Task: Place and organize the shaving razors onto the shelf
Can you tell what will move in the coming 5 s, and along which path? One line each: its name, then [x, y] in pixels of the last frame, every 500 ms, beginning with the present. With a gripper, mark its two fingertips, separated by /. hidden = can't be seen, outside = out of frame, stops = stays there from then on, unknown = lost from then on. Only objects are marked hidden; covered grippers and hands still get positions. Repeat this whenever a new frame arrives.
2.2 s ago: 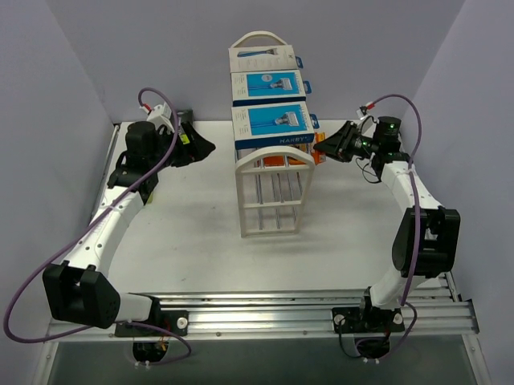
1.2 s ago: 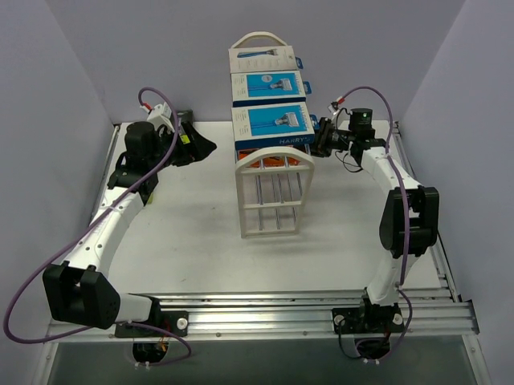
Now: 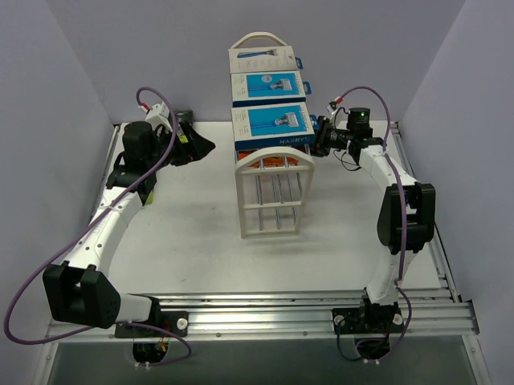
robot's left gripper: [195, 148]/[213, 144] [195, 149]/[214, 145] [196, 150]/[214, 145] [196, 150]/[215, 145] [192, 149]/[211, 144] [154, 158]/[175, 147] [143, 177]/[160, 161] [134, 218]/[140, 194] [127, 220]/[128, 199] [128, 214]/[127, 198] [134, 210]/[133, 200]
robot's right gripper: [291, 146]/[295, 149] [291, 145]/[295, 149] [290, 144]/[295, 149] [301, 141]/[307, 148] [333, 138]/[336, 149] [328, 165]/[332, 176] [325, 174]/[330, 185] [324, 175]/[330, 186] [324, 177]/[331, 188] stops

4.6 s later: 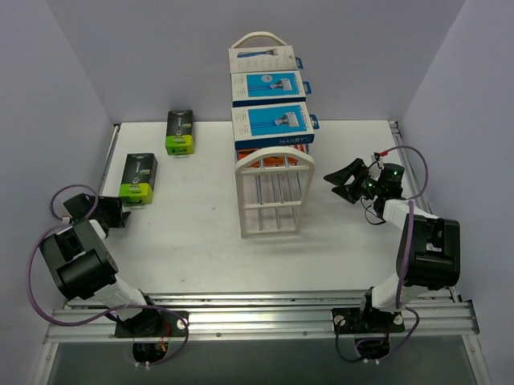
black and green razor box: [139, 179] [139, 179] [139, 179] [140, 178] [143, 182] [161, 196] [184, 200] [195, 199] stops
robot's left gripper: [128, 212]/[127, 197] [134, 210]/[133, 200] [133, 208]/[133, 201] [133, 203]/[133, 203] [135, 194]/[135, 194] [154, 215]/[154, 215] [179, 224]/[179, 224] [175, 209]/[175, 209] [167, 217]/[172, 207] [170, 228]/[173, 218] [169, 218]/[171, 210]
robot's right gripper: [325, 178]/[332, 188] [325, 179]/[333, 189] [325, 179]/[333, 189] [326, 179]/[334, 189] [328, 177]/[337, 187] [328, 183]/[338, 192] [328, 186]/[338, 195] stops

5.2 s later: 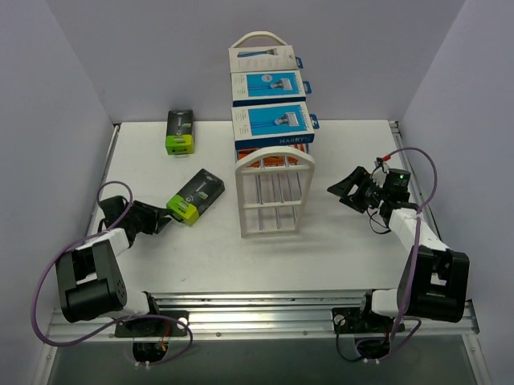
black and green razor box: [196, 197] [197, 197] [197, 196] [197, 195] [196, 196] [194, 198] [191, 201] [193, 196] [197, 188] [201, 182] [199, 193]
robot's left gripper: [170, 218]/[171, 211] [172, 217]/[174, 211] [174, 215]/[174, 212] [174, 211]/[174, 211] [171, 204]/[171, 204] [170, 206]/[170, 206] [164, 199]/[164, 199] [165, 192]/[165, 192] [173, 177]/[173, 177] [186, 163]/[186, 163] [185, 170]/[185, 170]
robot's right gripper: [329, 190]/[340, 199] [331, 189]/[341, 198] [331, 188]/[342, 198] [331, 189]/[341, 198] [330, 192]/[341, 202] [329, 201]/[341, 211] [321, 210]/[333, 219] [319, 216]/[332, 225] [319, 212]/[331, 220] [320, 211]/[332, 219] [321, 215]/[333, 224]

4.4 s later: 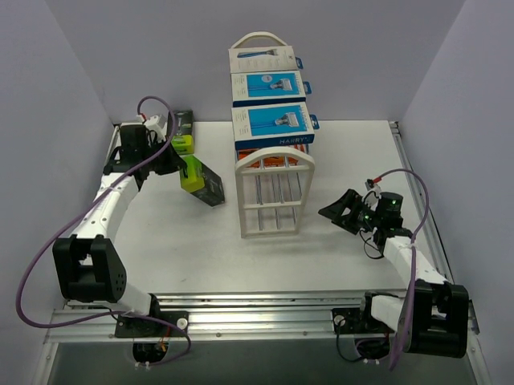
black and green razor box: [202, 180] [199, 191] [197, 202] [201, 206] [211, 213] [214, 214] [240, 226] [259, 234] [266, 227] [247, 239] [246, 262]
robot's left gripper: [185, 163]/[185, 163] [186, 169]/[186, 169] [186, 181]/[186, 181] [191, 189]/[191, 189] [201, 199]/[201, 199] [208, 196]/[208, 196] [242, 208]/[242, 208] [268, 218]/[268, 218] [269, 210]/[269, 210] [243, 222]/[243, 222] [236, 258]/[236, 258]
robot's right gripper: [320, 211]/[332, 219] [321, 213]/[333, 222] [319, 220]/[331, 228] [310, 227]/[319, 235] [289, 232]/[294, 238] [273, 231]/[273, 240] [260, 232]/[261, 247] [256, 239]/[259, 254] [260, 236]/[261, 250] [267, 237]/[268, 250] [280, 230]/[275, 236]

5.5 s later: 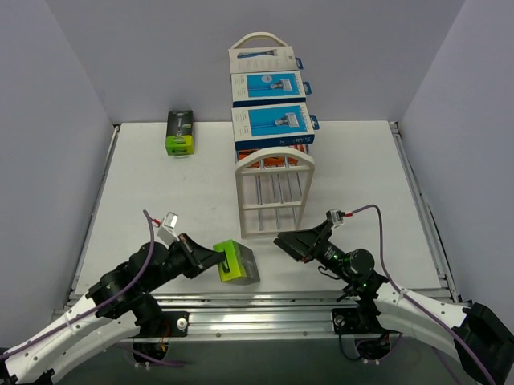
black and green razor box: [237, 262] [243, 284] [244, 284] [245, 284] [246, 284] [248, 285] [250, 284] [250, 283] [249, 288] [247, 292] [245, 292]
robot's left gripper: [224, 256]/[224, 256] [208, 287]/[208, 287] [210, 287]/[210, 287] [211, 286]/[211, 286] [212, 288]/[212, 288] [215, 290]/[215, 290] [218, 292]/[218, 292] [220, 293]/[220, 293] [218, 298]/[218, 298] [216, 301]/[216, 301] [214, 304]/[214, 304]
robot's right gripper: [279, 232]/[275, 238] [275, 238]/[279, 245] [269, 260]/[283, 270] [271, 279]/[287, 289] [266, 288]/[285, 300] [268, 284]/[286, 299] [268, 276]/[284, 292] [264, 279]/[280, 295] [264, 281]/[281, 297] [261, 286]/[279, 299] [262, 283]/[278, 294]

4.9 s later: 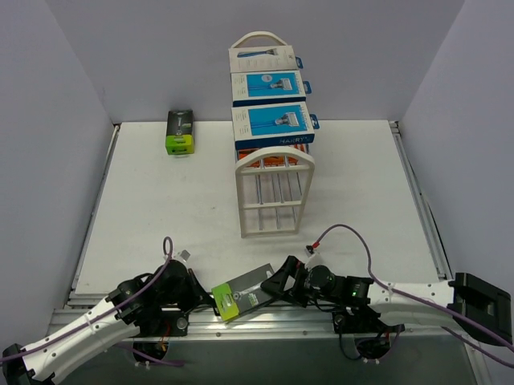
black and green razor box: [245, 292] [247, 294] [246, 294] [243, 291] [242, 287] [256, 276] [284, 266] [320, 245] [338, 219] [358, 182] [343, 155]
robot's left gripper: [214, 304]/[214, 304] [214, 306]/[214, 306] [215, 307]/[215, 307] [214, 308]/[214, 308] [208, 306]/[213, 304] [205, 287]/[219, 282] [204, 256]/[223, 250] [190, 207]/[208, 198] [181, 193]/[197, 183] [170, 193]/[186, 182] [170, 191]/[183, 180]
robot's right gripper: [261, 285]/[278, 296] [263, 286]/[281, 294] [260, 287]/[275, 293] [263, 280]/[271, 283] [261, 274]/[270, 276] [274, 262]/[285, 263] [298, 255]/[313, 257] [331, 236]/[349, 240] [340, 209]/[357, 216] [371, 171]/[383, 182] [354, 150]/[362, 158]

